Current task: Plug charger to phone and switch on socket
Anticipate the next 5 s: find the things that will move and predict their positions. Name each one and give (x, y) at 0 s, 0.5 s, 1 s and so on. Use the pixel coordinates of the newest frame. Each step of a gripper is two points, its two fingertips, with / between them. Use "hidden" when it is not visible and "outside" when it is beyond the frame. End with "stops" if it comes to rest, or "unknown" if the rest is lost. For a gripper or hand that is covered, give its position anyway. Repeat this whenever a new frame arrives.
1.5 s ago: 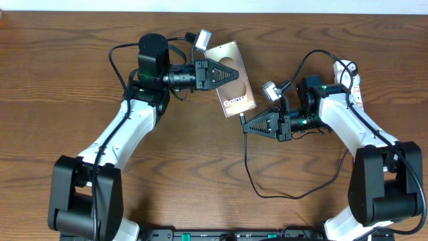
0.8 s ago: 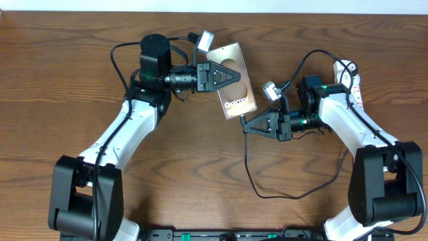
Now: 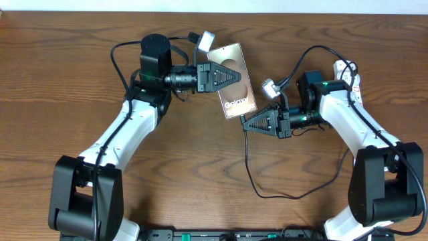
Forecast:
Galaxy smartphone: (232, 81) (231, 80) (239, 90) (239, 91) (237, 89) (237, 85) (239, 84) (238, 91) (231, 99) stops
black charging cable: (321, 187) (321, 187) (322, 188) (322, 188) (321, 190) (322, 192) (321, 194) stops
robot's left gripper: (241, 77)/(241, 78) (240, 77)/(240, 77) (247, 86)/(248, 86) (247, 87)/(248, 87) (246, 87)/(249, 89) (214, 63)/(222, 63) (181, 54)/(190, 49) stops
robot's right gripper: (244, 124)/(244, 124) (243, 120)/(243, 120) (243, 109)/(240, 102) (242, 107)/(241, 104) (240, 107)/(240, 107) (239, 101)/(239, 101) (243, 98)/(243, 98) (239, 103)/(239, 103) (231, 110)/(233, 110) (228, 103)/(241, 107) (245, 82)/(268, 85)

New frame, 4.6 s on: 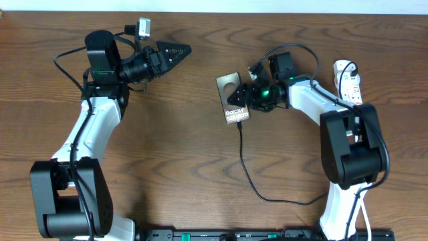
robot's right gripper: (230, 101)/(245, 105) (254, 66)/(281, 68) (351, 51)/(382, 65) (366, 80)/(394, 98) (355, 90)/(381, 107) (367, 89)/(393, 107) (363, 88)/(388, 106) (359, 87)/(383, 105) stops

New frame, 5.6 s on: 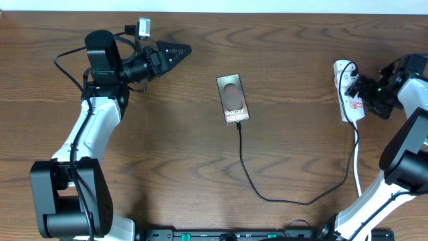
black charging cable: (320, 196) (320, 196) (320, 196) (320, 196) (320, 196) (320, 196) (320, 196) (311, 205) (299, 206) (295, 198) (298, 197)
robot's right gripper: (349, 92)/(371, 108) (371, 90)/(404, 102) (375, 92)/(408, 104) (375, 92)/(408, 104) (374, 91)/(408, 103) (412, 58)/outside (379, 82)/(421, 92) (316, 118)/(349, 117) (287, 152)/(316, 144) (287, 149)/(318, 138) (292, 146)/(326, 133)

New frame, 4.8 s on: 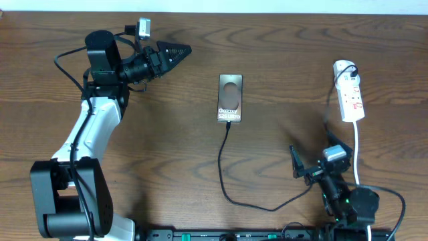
robot's left gripper: (181, 54)/(190, 49) (181, 54)/(190, 49) (180, 54)/(189, 49) (181, 50)/(194, 54) (166, 65)/(198, 83) (143, 93)/(176, 99) (123, 129)/(152, 127) (117, 141)/(145, 135) stops

